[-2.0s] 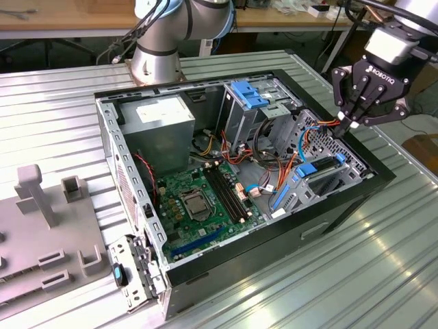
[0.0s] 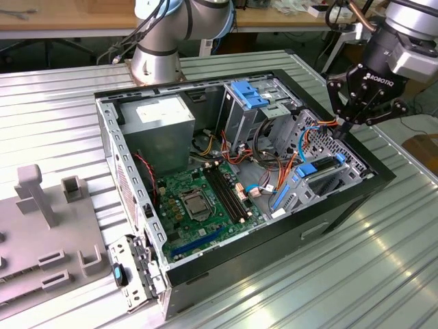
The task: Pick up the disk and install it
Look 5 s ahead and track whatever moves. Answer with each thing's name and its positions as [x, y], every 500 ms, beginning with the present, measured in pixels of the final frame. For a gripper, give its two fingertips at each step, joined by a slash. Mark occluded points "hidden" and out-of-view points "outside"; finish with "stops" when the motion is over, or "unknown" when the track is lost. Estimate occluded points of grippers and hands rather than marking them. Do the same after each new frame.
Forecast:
gripper: [339, 133]/[339, 134] [338, 131]/[338, 132] [339, 127]/[339, 128] [339, 124]/[340, 124] [339, 123]/[339, 123] [342, 122]/[342, 122] [344, 120]/[344, 120] stops

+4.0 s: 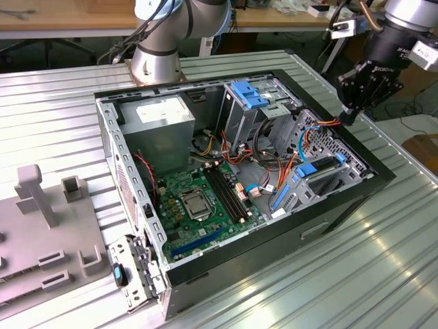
gripper: [345, 120]/[345, 120] [344, 120]/[344, 119] [343, 118]/[343, 118] [342, 116]/[342, 116] [342, 117]/[342, 117] [342, 116]/[343, 116] [343, 117]/[343, 117] [342, 117]/[344, 116] [335, 116]/[346, 114] [331, 116]/[342, 114] [331, 117]/[342, 114]

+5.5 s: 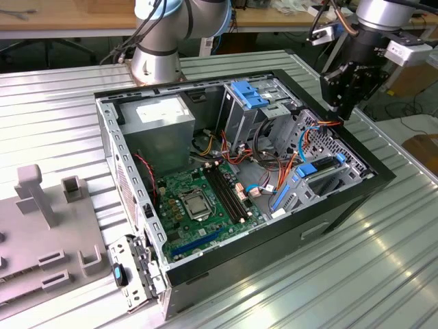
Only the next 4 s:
gripper: [332, 117]/[343, 115] [333, 118]/[344, 116] [333, 119]/[344, 117] [336, 119]/[340, 118] [335, 120]/[340, 119] [335, 120]/[340, 119] [336, 120]/[339, 119] [342, 111]/[345, 110] [342, 111]/[345, 110]

